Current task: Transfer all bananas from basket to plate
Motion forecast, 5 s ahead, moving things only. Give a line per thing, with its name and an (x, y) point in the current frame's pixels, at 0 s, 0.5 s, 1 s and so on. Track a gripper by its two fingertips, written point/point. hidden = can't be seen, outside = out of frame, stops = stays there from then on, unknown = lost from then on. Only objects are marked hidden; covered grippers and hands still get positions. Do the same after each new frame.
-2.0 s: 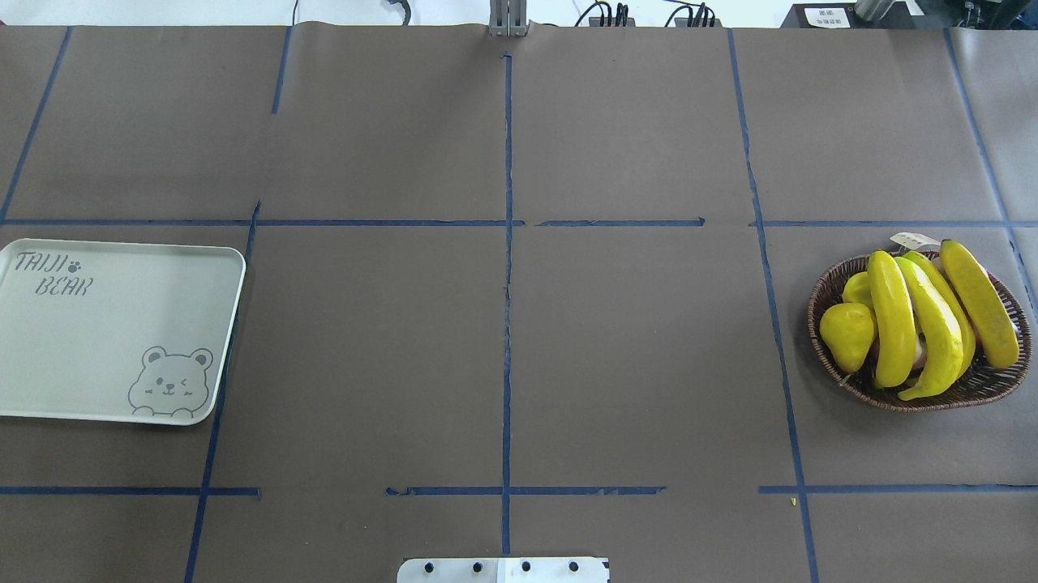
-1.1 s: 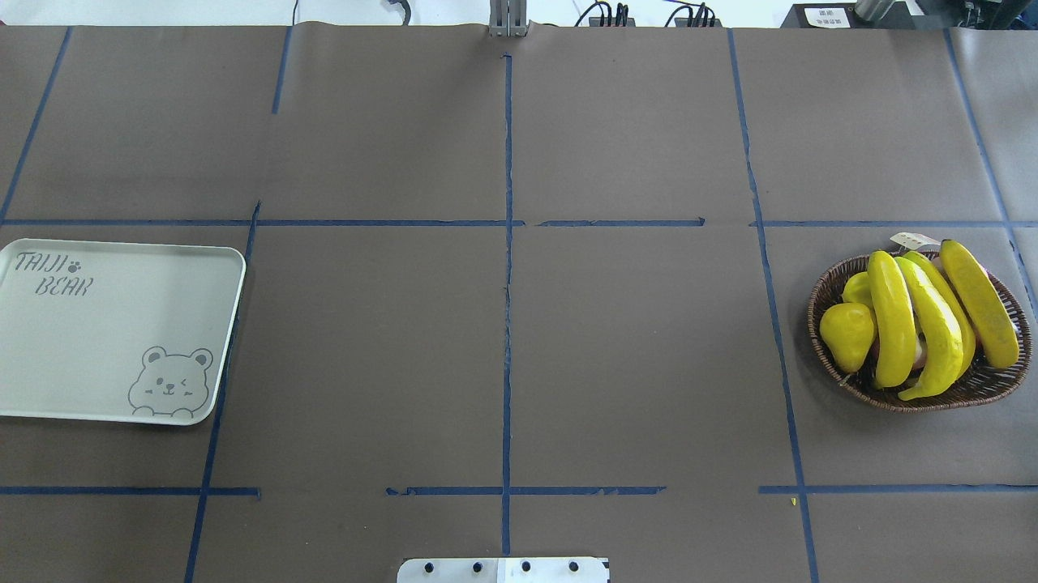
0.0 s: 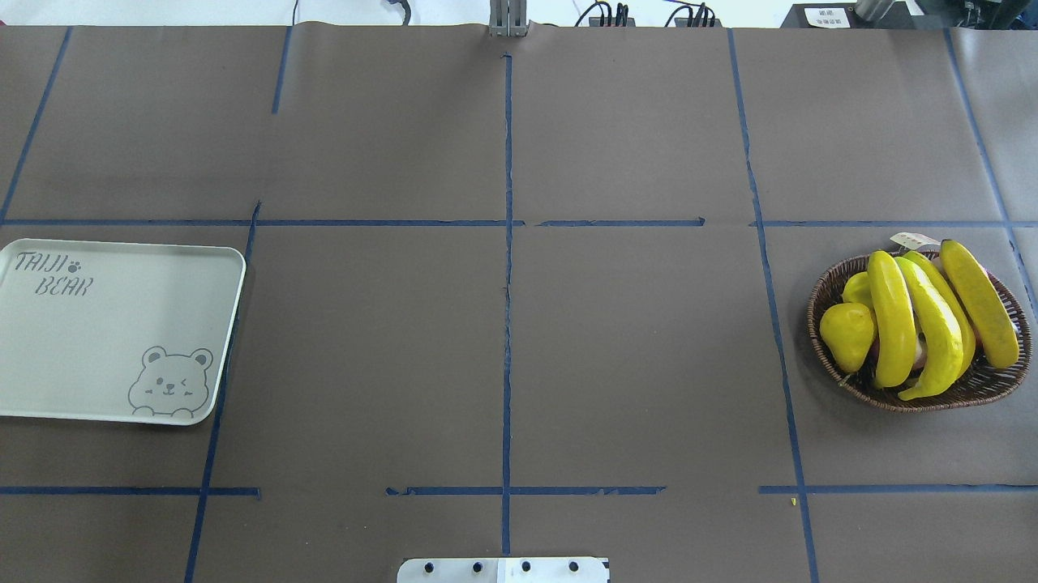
dark yellow banana: (981, 301) (981, 301) (981, 301) (981, 301) (981, 301) (981, 301) (981, 301) (982, 301) (990, 296) (1009, 278) hidden
robot's right gripper: outside outside outside outside (1022, 314)/outside (996, 337)/outside (985, 341)/outside (978, 340)/(1032, 321) (976, 335)/(1014, 322) (992, 322)/(1014, 314) outside

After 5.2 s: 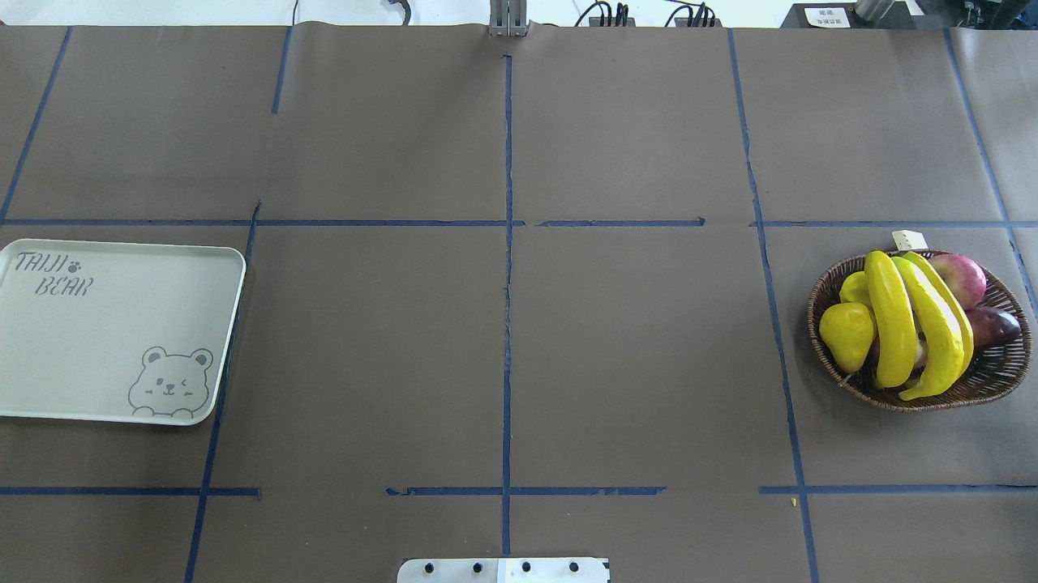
dark yellow banana: hidden (968, 96) (730, 147) (583, 211) (503, 261) (474, 283) (471, 286) (467, 289) (461, 297) (425, 288) (333, 244)
robot's left gripper: outside outside outside (49, 177)/(96, 154) (267, 207)/(308, 166) (394, 234)/(437, 182) (447, 273)/(491, 224) (472, 291)/(509, 255) (473, 276)/(492, 257) (448, 260)/(464, 243) (342, 212)/(358, 197)
robot's right gripper: outside (958, 140)/(981, 137) (692, 173)/(719, 178) (516, 271)/(545, 276) (453, 313)/(483, 317) (443, 323)/(473, 327) (438, 325)/(468, 328) (436, 328)/(467, 331) (435, 334)/(468, 337) (421, 329)/(495, 337) (441, 313)/(515, 323)

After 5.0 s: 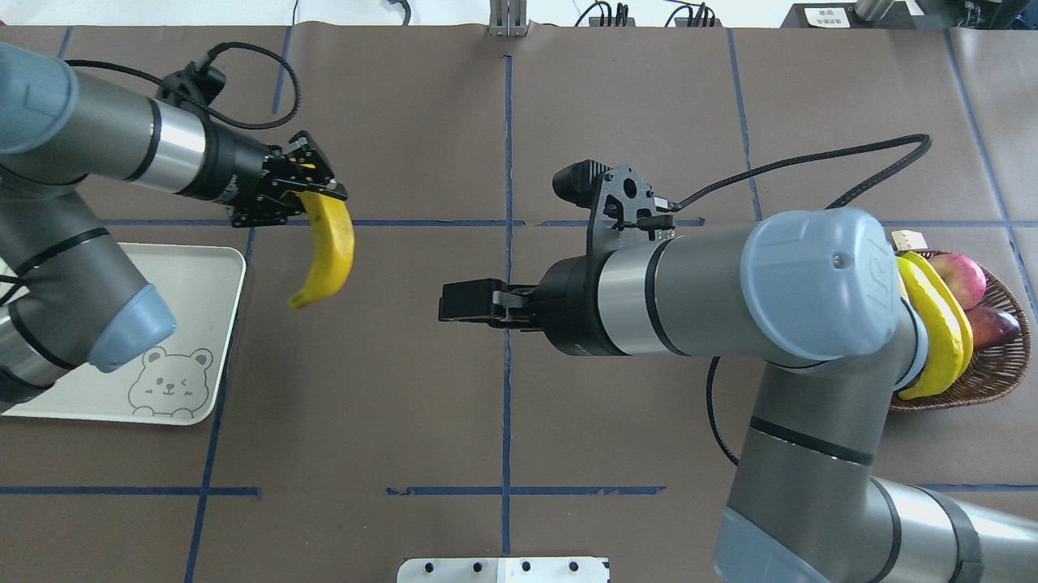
dark yellow banana: (328, 241) (123, 280) (77, 296) (52, 309) (29, 321) (29, 321) (29, 321) hidden hidden hidden hidden
robot's left gripper: (331, 212)/(347, 197) (132, 255)/(152, 247) (46, 292)/(68, 287) (14, 303)/(47, 298) outside/(59, 266) (18, 227)/(87, 207) (162, 247)/(226, 219) (243, 282)/(305, 252) (256, 287)/(317, 258) stops
robot's right gripper: (444, 310)/(519, 320) (509, 266)/(579, 282) (528, 255)/(597, 272) (530, 253)/(599, 270) (599, 246)/(669, 260) (759, 298)/(830, 293) (871, 312)/(935, 301) (909, 325)/(965, 318) (919, 336)/(975, 332) (922, 342)/(969, 338) (924, 344)/(964, 341)

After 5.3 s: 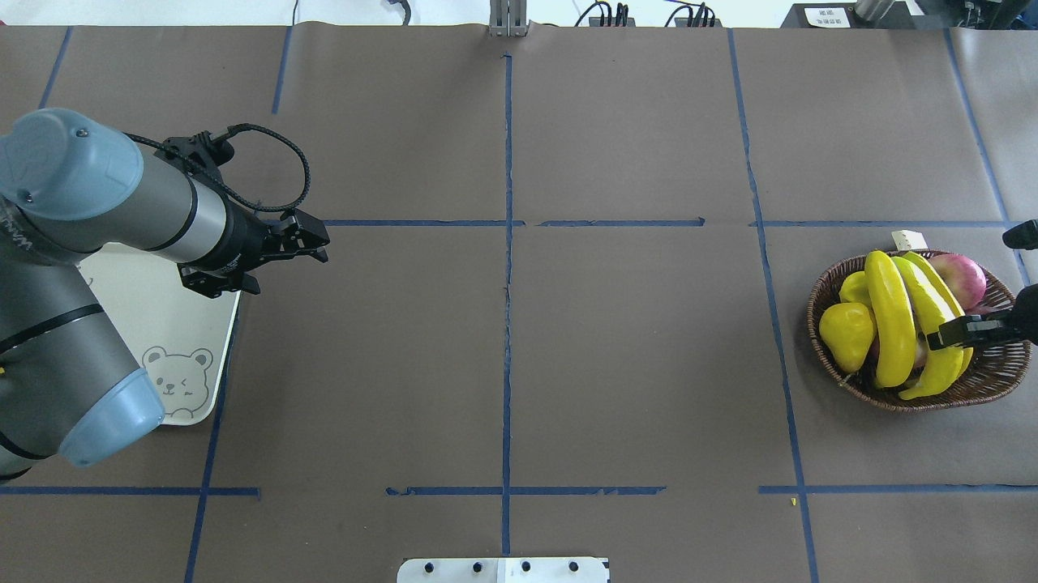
curved bright yellow banana: (933, 329) (882, 292) (831, 255) (781, 218) (624, 263) (540, 292) (527, 303) (525, 305) (522, 307) (476, 292) (315, 302)
robot's left gripper: (260, 286)/(322, 257) (262, 285)/(324, 256) (270, 282)/(332, 253) (313, 268)/(372, 238) (396, 264)/(440, 222) (463, 274)/(508, 230) (499, 276)/(546, 232) (525, 279)/(553, 253) (529, 276)/(547, 260) (477, 264)/(496, 250) (294, 277)/(316, 269)
robot's right gripper: (927, 342)/(956, 340) (980, 303)/(1000, 305) (981, 241)/(998, 243) (730, 233)/(750, 236) (559, 292)/(582, 296) (524, 314)/(548, 317) (518, 317)/(543, 320) (518, 318)/(542, 321) (506, 317)/(563, 323) (514, 310)/(580, 317) (534, 291)/(600, 302)

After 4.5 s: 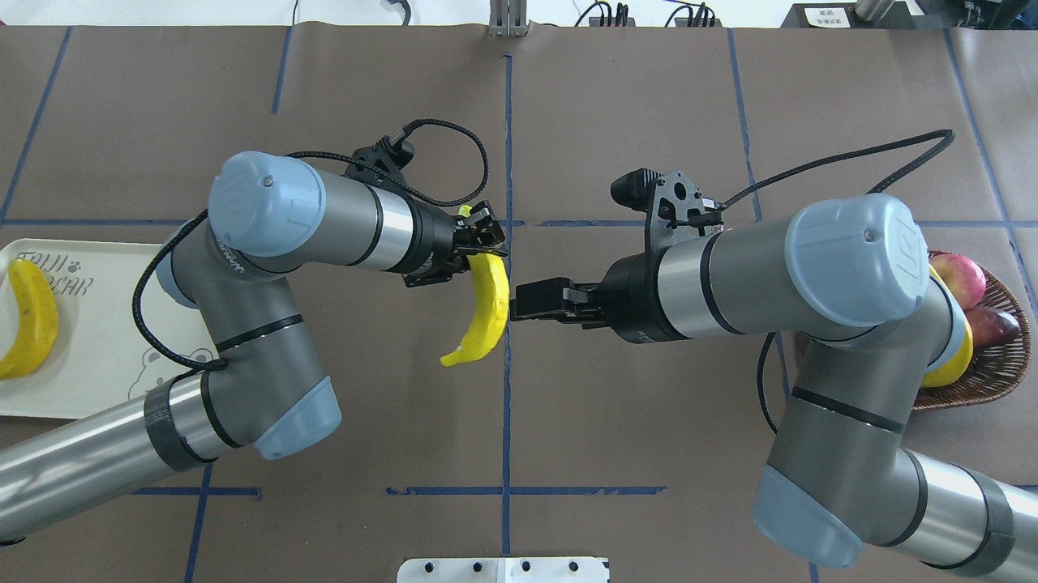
curved bright yellow banana: (485, 291) (324, 302) (105, 313) (66, 314) stops
robot's left gripper: (484, 264)/(502, 250) (305, 275)/(327, 267) (129, 285)/(154, 280) (79, 285)/(103, 282) (73, 291)/(97, 288) (43, 298)/(103, 287) (79, 278)/(145, 265) (174, 268)/(234, 248) (209, 272)/(269, 252) (216, 271)/(275, 251) (221, 274)/(280, 254)
robot's right gripper: (513, 310)/(579, 318) (533, 292)/(599, 302) (546, 286)/(611, 297) (546, 288)/(611, 299) (547, 288)/(612, 299) (551, 287)/(616, 298) (642, 286)/(706, 300) (794, 311)/(859, 312) (853, 338)/(919, 331) (863, 347)/(928, 339) (868, 349)/(930, 342)

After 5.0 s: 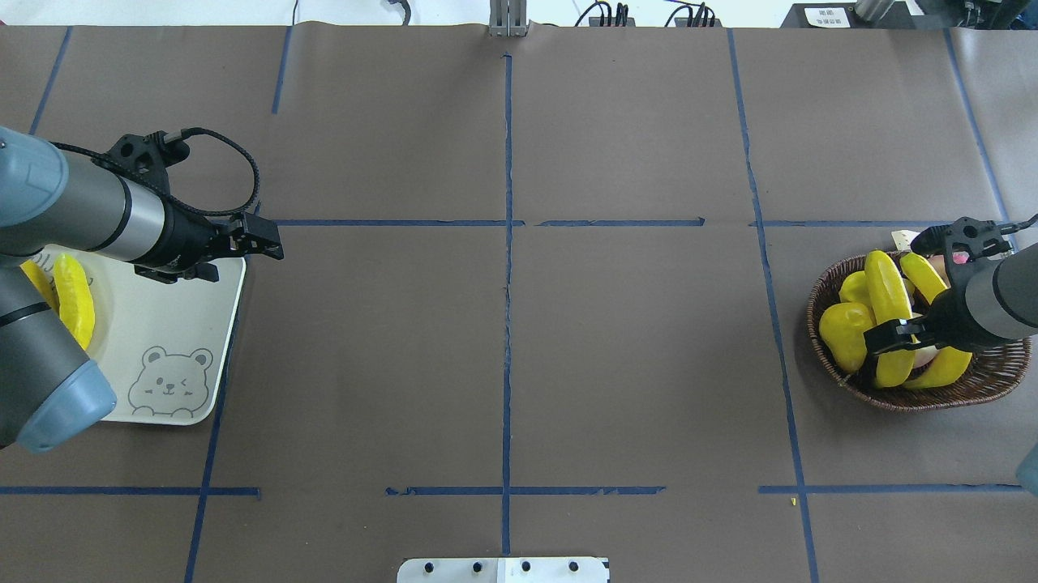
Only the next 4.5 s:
straighter yellow banana: (892, 319) (909, 303) (932, 249) (830, 247) (690, 262) (549, 278) (529, 297) (527, 298) (518, 292) (509, 287)
robot's left gripper: (221, 274)/(280, 254) (222, 281)/(281, 260) (229, 285)/(287, 264) (291, 275)/(347, 248) (365, 254)/(408, 213) (427, 236)/(468, 188) (494, 261)/(537, 214) (517, 290)/(561, 244) (537, 277)/(554, 258) (512, 251)/(529, 232)
robot's right gripper: (869, 349)/(930, 342) (892, 334)/(919, 332) (932, 275)/(957, 275) (792, 232)/(815, 234) (600, 248)/(627, 254) (520, 309)/(549, 314) (505, 327)/(534, 331) (504, 327)/(534, 331) (497, 321)/(548, 327) (505, 318)/(577, 327)

